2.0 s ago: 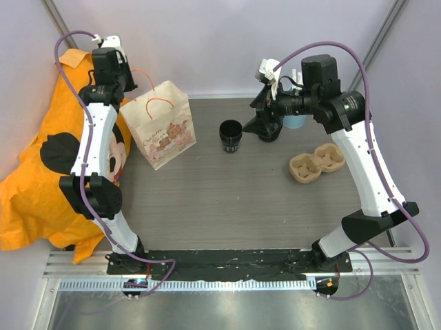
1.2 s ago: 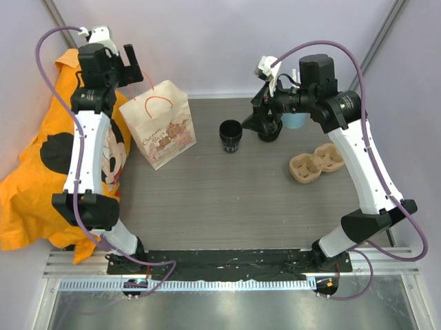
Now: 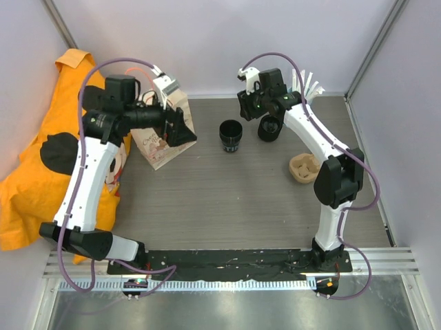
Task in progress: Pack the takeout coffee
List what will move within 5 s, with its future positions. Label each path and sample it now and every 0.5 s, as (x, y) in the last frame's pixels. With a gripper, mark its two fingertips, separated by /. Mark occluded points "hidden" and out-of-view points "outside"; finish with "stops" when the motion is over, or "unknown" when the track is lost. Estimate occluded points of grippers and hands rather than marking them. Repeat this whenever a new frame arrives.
translucent dark cup: (231, 134) (231, 134) (231, 134) (231, 134) (231, 135) (231, 135) (232, 135) (232, 134) (232, 128) (232, 124) (234, 121)
robot's left gripper: (183, 121)/(197, 137) (185, 139)/(199, 152) (185, 137)/(200, 150) stops
robot's right gripper: (241, 115)/(249, 110) (238, 121)/(245, 118) (237, 124)/(242, 121) (237, 126)/(241, 124) (238, 126)/(240, 125) (239, 125)/(240, 124) (239, 124)/(239, 124) (239, 123)/(239, 123) (239, 116)/(239, 116) (240, 111)/(240, 111) (241, 109)/(241, 109)

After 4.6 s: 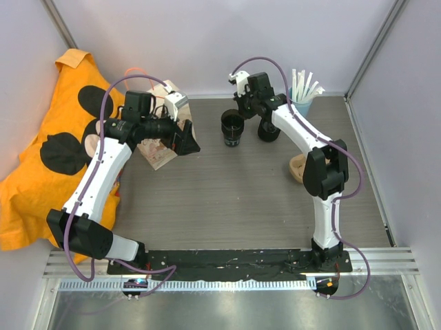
translucent dark cup: (232, 124) (235, 120) (237, 116) (240, 111) (241, 109) (240, 104) (240, 94) (241, 100) (235, 137) (218, 157) (213, 167)
stack of black cups: (232, 131) (235, 127) (237, 123) (240, 119) (241, 118) (241, 118) (241, 118) (241, 118) (241, 118) hidden (241, 118)
robot's left gripper: (186, 136)/(200, 148) (186, 136)/(200, 148) (185, 136)/(200, 148) (185, 136)/(200, 148) (185, 136)/(200, 148) (185, 136)/(200, 148) (185, 136)/(200, 148) (182, 134)/(198, 144) (179, 134)/(196, 143) (174, 132)/(189, 146) (175, 137)/(188, 153)
robot's right gripper: (240, 112)/(241, 112) (242, 107)/(242, 107) (250, 106)/(250, 106) (250, 100)/(251, 100) (248, 98)/(248, 98) (249, 95)/(249, 95) (249, 90)/(249, 90) (252, 83)/(252, 83) (240, 136)/(241, 136) (221, 147)/(221, 147) (218, 153)/(218, 153)

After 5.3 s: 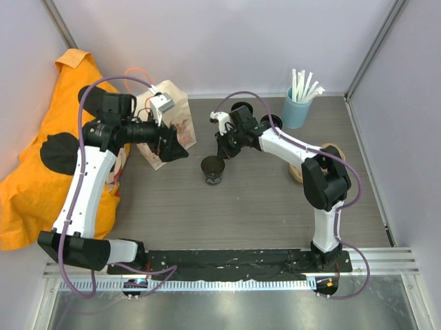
translucent dark cup: (213, 169) (214, 171) (218, 174) (221, 180) stops
robot's right gripper: (219, 158)/(219, 158) (220, 160)/(220, 160) (222, 160)/(222, 160) (227, 166)/(227, 165) (227, 174)/(227, 174) (226, 172)/(226, 171) (225, 172)/(228, 169) (222, 170)/(231, 160) (248, 127)/(262, 117) (257, 132)/(271, 123) (260, 130)/(269, 124)

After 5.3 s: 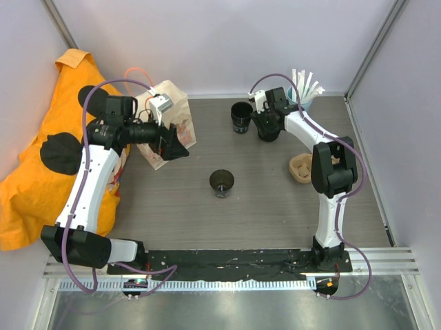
black cup lid: (270, 126) (270, 126) (270, 126) (270, 124) (270, 124) (270, 124) (271, 118) (271, 103) (259, 105) (256, 102) (262, 95)
robot's left gripper: (176, 139)/(189, 152) (176, 139)/(189, 151) (176, 139)/(189, 152) (176, 139)/(189, 151) (175, 139)/(188, 151) (175, 139)/(189, 151) (175, 139)/(189, 151) (179, 139)/(192, 152) (194, 125)/(208, 137) (202, 106)/(218, 112) (192, 88)/(211, 104)
robot's right gripper: (260, 133)/(268, 128) (262, 132)/(266, 129) (262, 131)/(265, 129) (262, 129)/(265, 127) (262, 130)/(265, 128) (262, 128)/(264, 127) (263, 125)/(265, 123) (265, 105)/(267, 104) (258, 105)/(259, 105) (259, 98)/(258, 98) (267, 93)/(266, 93)

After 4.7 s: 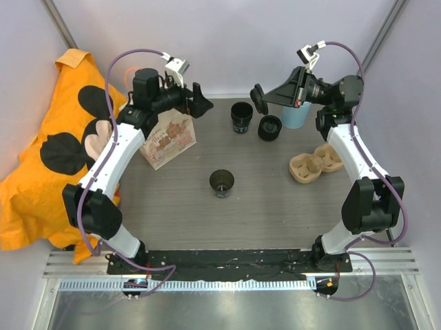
black cup lid: (260, 99) (263, 92) (265, 94) (266, 98) (266, 98) (270, 97) stops
robot's left gripper: (195, 94)/(213, 104) (214, 84)/(230, 108) (235, 82)/(249, 103) (244, 80)/(257, 100) (248, 85)/(259, 98) (249, 88)/(258, 96) (256, 86)/(265, 94) (259, 89)/(266, 95) (260, 88)/(267, 94) (262, 89)/(267, 94) (264, 91)/(267, 94)
robot's right gripper: (263, 97)/(263, 97) (269, 90)/(268, 90) (273, 89)/(272, 89) (272, 93)/(271, 94) (272, 94)/(271, 95) (276, 93)/(275, 94) stops

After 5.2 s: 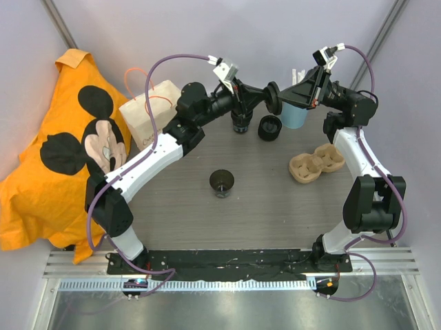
black cup lid: (273, 98) (273, 98) (273, 98) (239, 98) (224, 111) (229, 102) (237, 102) (241, 105) (242, 107) (243, 107) (247, 106)
robot's left gripper: (265, 91)/(267, 94) (267, 91)/(267, 92) (262, 92)/(262, 92) (226, 87)/(227, 87) (213, 110)/(214, 110) (219, 102)/(219, 102) (227, 107)/(227, 106) (231, 110)/(232, 109) (234, 112)/(234, 111) (234, 113)/(237, 111) (232, 111)/(236, 108)
robot's right gripper: (278, 94)/(277, 95) (279, 94)/(278, 95) (287, 90)/(280, 94) (299, 86)/(293, 90) (293, 87)/(308, 81) (259, 112)/(269, 109) (240, 114)/(253, 108) (241, 114)/(252, 110) (242, 114)/(246, 112) stops

